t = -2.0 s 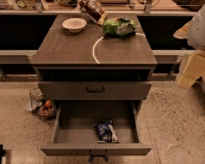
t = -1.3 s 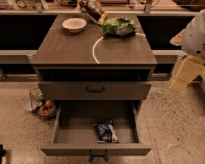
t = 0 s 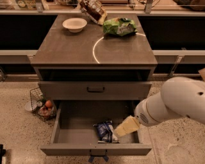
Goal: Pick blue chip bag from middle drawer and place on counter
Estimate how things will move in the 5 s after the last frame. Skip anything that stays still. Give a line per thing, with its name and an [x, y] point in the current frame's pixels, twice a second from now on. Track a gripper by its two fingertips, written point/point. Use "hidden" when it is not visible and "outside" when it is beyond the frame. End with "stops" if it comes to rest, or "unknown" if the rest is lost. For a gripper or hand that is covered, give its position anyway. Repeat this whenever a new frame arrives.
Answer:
robot gripper with tan fingers: [115, 134]/[120, 124] [111, 129]/[117, 121] [110, 128]/[115, 120] [109, 128]/[113, 121] [108, 128]/[112, 122] [105, 129]/[110, 122] [102, 130]/[107, 123] [100, 133]/[107, 125] [100, 136]/[107, 127] [100, 138]/[108, 128] [103, 137]/[109, 129]

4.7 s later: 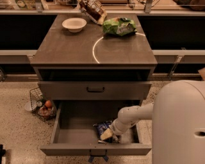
blue chip bag: [106, 132] [108, 132] [112, 126] [116, 119] [117, 115] [118, 113] [117, 112] [115, 107] [111, 95] [111, 93] [114, 84]
robot gripper with tan fingers: [101, 138]/[109, 129] [105, 136]/[110, 128] [110, 130]/[113, 122] [114, 122]/[117, 115] [117, 119]/[120, 112] [119, 118]/[122, 111] [119, 118]/[121, 110] [117, 112]/[120, 104] [114, 101]/[117, 93] [114, 99]/[118, 91] [117, 91]/[121, 82]

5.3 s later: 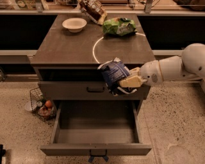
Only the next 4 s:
blue chip bag: [117, 77] [114, 63] [107, 49] [97, 41] [86, 38] [86, 40] [85, 42] [83, 44] [83, 44]
robot gripper with tan fingers: [119, 83]/[123, 75] [116, 70]/[120, 62] [109, 55]/[113, 48] [99, 46]/[103, 39] [89, 43]/[93, 36] [87, 45]/[92, 37] [86, 46]/[90, 38] [93, 48]/[105, 28] [105, 46]/[122, 22]

